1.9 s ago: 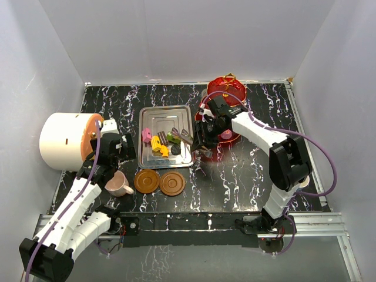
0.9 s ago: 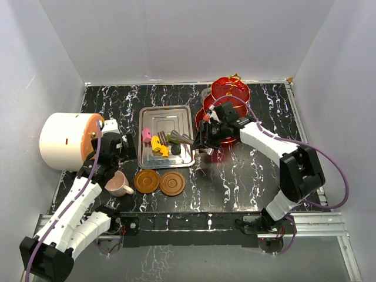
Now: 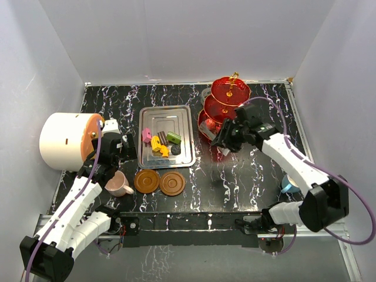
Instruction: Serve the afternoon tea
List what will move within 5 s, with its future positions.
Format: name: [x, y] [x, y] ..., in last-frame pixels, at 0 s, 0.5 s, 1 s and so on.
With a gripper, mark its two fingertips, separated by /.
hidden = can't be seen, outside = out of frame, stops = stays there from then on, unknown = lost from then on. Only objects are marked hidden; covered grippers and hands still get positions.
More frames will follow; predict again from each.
metal tongs: [214, 139] [228, 142] [225, 143] [202, 145] [191, 145] [191, 149] [189, 151] [186, 145] [183, 147] [183, 143] [183, 139]
robot's left gripper: [109, 152]/[131, 148] [109, 152]/[132, 148] [110, 152]/[132, 148] [110, 152]/[132, 148] [110, 152]/[132, 148] [110, 152]/[132, 148] [110, 152]/[132, 148] [110, 152]/[132, 148] [116, 151]/[138, 148] [138, 145]/[156, 141] [153, 141]/[166, 133]
robot's right gripper: [212, 144]/[220, 148] [232, 148]/[240, 152] [224, 149]/[230, 152] [196, 153]/[202, 157] [190, 148]/[194, 154] [189, 153]/[194, 159] [188, 154]/[194, 160] [184, 149]/[188, 155] [185, 151]/[191, 155] [192, 151]/[198, 151] [187, 148]/[194, 146]

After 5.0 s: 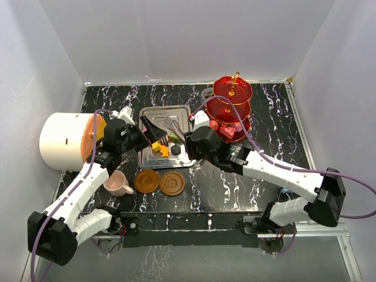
metal tongs: [183, 139] [183, 139] [181, 141] [179, 140] [177, 138] [175, 140] [175, 138] [174, 137] [174, 135] [177, 133] [179, 134]
robot's left gripper: [153, 141]/[166, 132] [155, 140]/[167, 130] [163, 139]/[172, 128] [169, 138]/[175, 130] [173, 134]/[175, 131] [173, 133]/[175, 130] [171, 131]/[173, 129] [170, 128]/[172, 126] [170, 129]/[172, 128] [163, 139]/[173, 131] [147, 142]/[162, 134]
robot's right gripper: [187, 148]/[194, 145] [192, 149]/[199, 145] [184, 152]/[192, 148] [180, 150]/[189, 146] [178, 150]/[186, 146] [173, 148]/[186, 144] [168, 151]/[185, 150] [168, 150]/[181, 151] [169, 149]/[177, 150] [174, 146]/[181, 146] [180, 144]/[187, 144]

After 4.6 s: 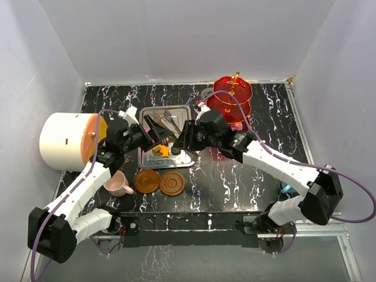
metal tongs: [177, 133] [180, 134] [183, 139] [188, 140] [188, 142] [188, 143] [190, 141] [189, 142] [185, 145] [183, 145] [185, 141]
green cake slice: [175, 137] [175, 138] [175, 138] [176, 137] [175, 137] [173, 137] [173, 137] [173, 138] [173, 138] [167, 135] [171, 132]
robot's left gripper: [162, 141]/[173, 133] [145, 140]/[161, 133] [120, 137]/[142, 134] [118, 151]/[140, 149] stops
robot's right gripper: [174, 144]/[181, 145] [181, 145]/[188, 145] [184, 147]/[192, 147] [190, 148]/[198, 150] [189, 150]/[196, 153] [186, 150]/[192, 152] [189, 151]/[193, 152] [188, 152]/[195, 153] [185, 154]/[192, 157] [182, 153]/[186, 155] [182, 151]/[186, 153]

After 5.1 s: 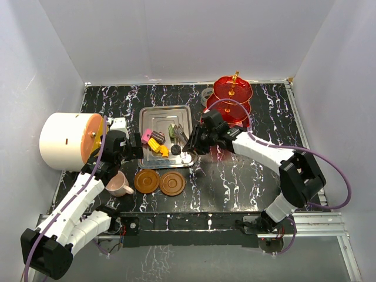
metal tongs: [186, 140] [187, 143] [189, 141] [189, 141] [189, 145] [186, 147] [186, 145] [186, 144] [184, 149] [184, 149] [184, 139]
robot's right gripper: [183, 150]/[187, 152] [186, 154]/[192, 154] [186, 151]/[192, 154] [186, 145]/[192, 149] [186, 151]/[192, 155] [182, 153]/[187, 157] [181, 154]/[185, 157] [186, 151]/[190, 152] [185, 159]/[192, 159] [183, 158]/[190, 158] [183, 154]/[189, 154]

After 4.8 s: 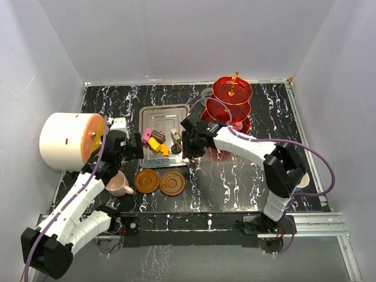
metal tongs: [184, 148] [184, 122] [213, 117] [222, 124] [224, 123] [226, 122] [226, 123] [226, 125] [226, 128] [231, 129] [233, 131]
green cake slice: [176, 135] [173, 106] [206, 98] [217, 107] [220, 104] stops
robot's right gripper: [184, 157]/[189, 157] [184, 134]/[189, 135] [209, 126]/[215, 127] [219, 132]/[224, 134] [220, 128]/[225, 130] [221, 124]/[227, 127] [220, 127]/[227, 130] [223, 129]/[230, 132] [224, 137]/[231, 138] [229, 141]/[236, 139] [232, 142]/[239, 140]

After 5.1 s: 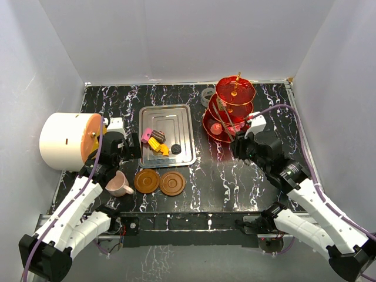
metal tongs: [233, 131] [233, 127] [215, 126] [197, 125] [189, 127] [187, 127] [189, 122] [193, 132] [186, 161] [182, 162] [178, 149]
robot's left gripper: [116, 148]/[138, 146] [116, 148]/[138, 146] [115, 149]/[137, 146] [112, 148]/[134, 145] [111, 148]/[133, 145] [111, 148]/[133, 145] [110, 148]/[133, 144] [110, 147]/[132, 144] [110, 147]/[133, 144] [110, 148]/[133, 144] [138, 139]/[153, 129]
robot's right gripper: [231, 143]/[237, 141] [232, 138]/[239, 137] [220, 138]/[227, 135] [200, 140]/[207, 137] [188, 135]/[195, 132] [187, 140]/[193, 136] [189, 136]/[196, 132] [208, 124]/[217, 120] [188, 173]/[195, 169] [186, 167]/[193, 164] [183, 155]/[189, 153]

